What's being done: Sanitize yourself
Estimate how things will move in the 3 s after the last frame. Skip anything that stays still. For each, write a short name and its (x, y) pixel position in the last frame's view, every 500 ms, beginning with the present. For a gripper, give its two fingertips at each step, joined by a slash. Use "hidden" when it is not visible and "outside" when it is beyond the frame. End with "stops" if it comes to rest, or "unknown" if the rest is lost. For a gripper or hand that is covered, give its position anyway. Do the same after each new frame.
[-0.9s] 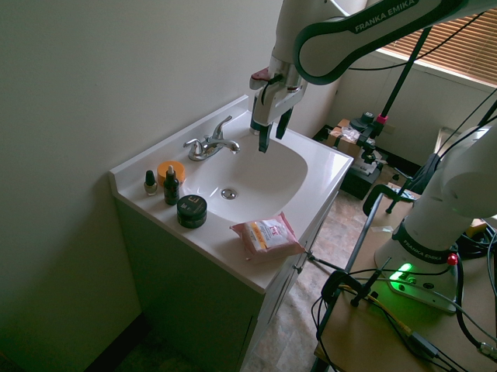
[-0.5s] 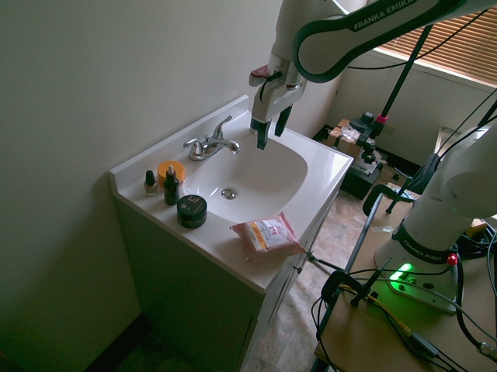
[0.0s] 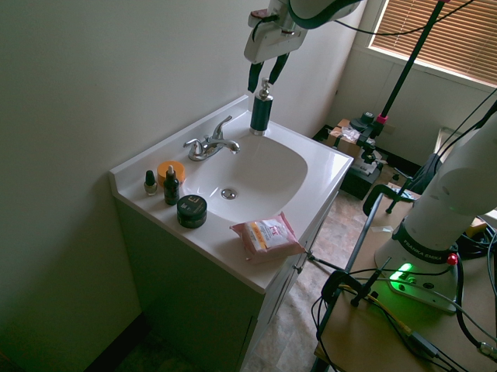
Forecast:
robot gripper: (252, 92)/(271, 84) (250, 75)/(267, 70) (256, 75)/(264, 73) (262, 77)/(266, 76) (266, 77)/(268, 76) (266, 74)/(268, 74) (266, 73)/(268, 72)

